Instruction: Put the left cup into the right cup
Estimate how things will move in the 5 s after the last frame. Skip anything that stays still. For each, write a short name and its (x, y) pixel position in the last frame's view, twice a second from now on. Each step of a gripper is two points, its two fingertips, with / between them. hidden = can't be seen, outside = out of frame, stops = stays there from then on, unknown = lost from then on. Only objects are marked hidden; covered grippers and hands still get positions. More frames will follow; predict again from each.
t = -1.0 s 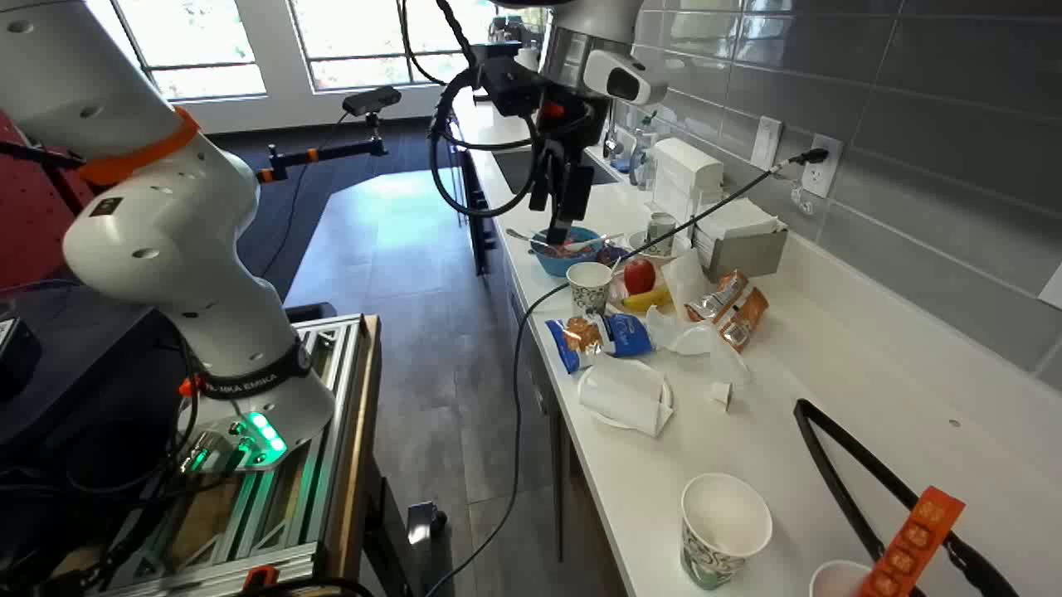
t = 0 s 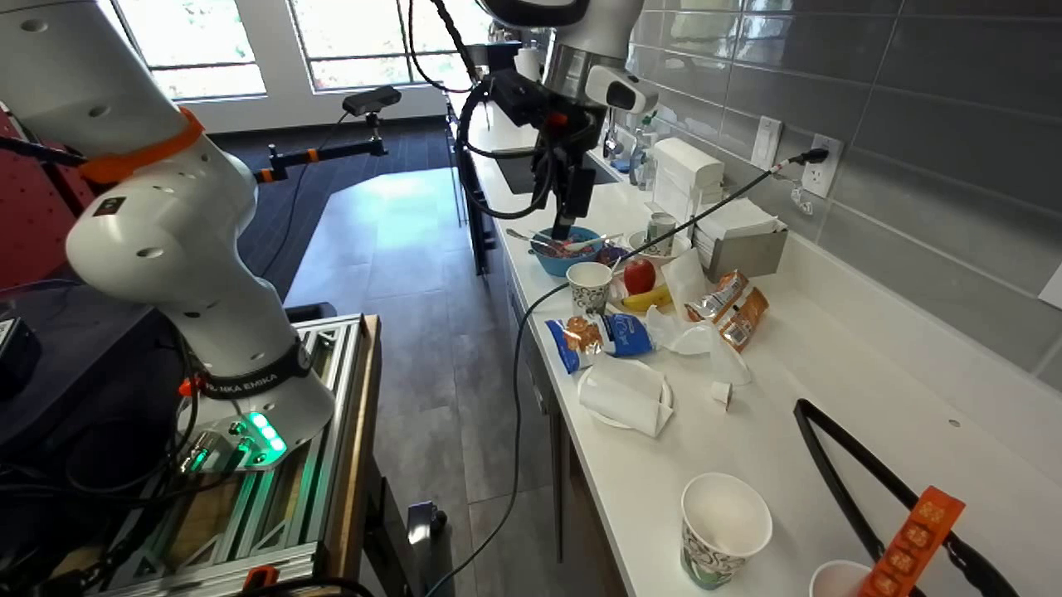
patterned paper cup: (589, 287) (589, 287) (589, 287) (589, 287) (589, 287) (589, 287) (589, 288) (592, 285) (602, 270) (631, 256) (650, 265)
gripper: (559, 240)/(539, 212) (591, 245)/(572, 215) (607, 269)/(590, 240) (598, 285)/(582, 256) (592, 293)/(579, 267) (596, 291)/(589, 278) (602, 294)/(594, 279) (602, 288)/(601, 287) (608, 258)/(607, 256) (634, 246)/(634, 245) (641, 253)/(642, 252)

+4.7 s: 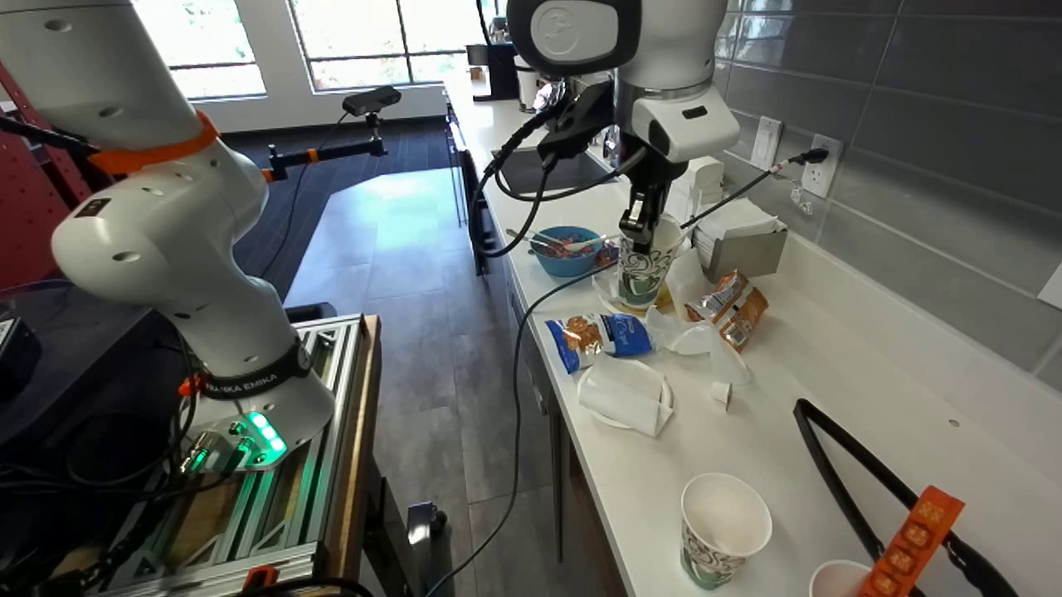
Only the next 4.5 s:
patterned paper cup: (647, 262) (652, 267) (684, 316) (722, 370) (751, 420) (755, 457) (748, 472) (740, 487) (731, 504) (725, 516)
gripper: (642, 253)/(642, 252) (645, 258)/(646, 256) (667, 312)/(668, 309) (706, 367)/(709, 365) (715, 417)/(718, 415) (711, 446)/(714, 445) (707, 463)/(711, 462) (690, 472)/(711, 465) (665, 452)/(728, 421) (619, 397)/(673, 347)

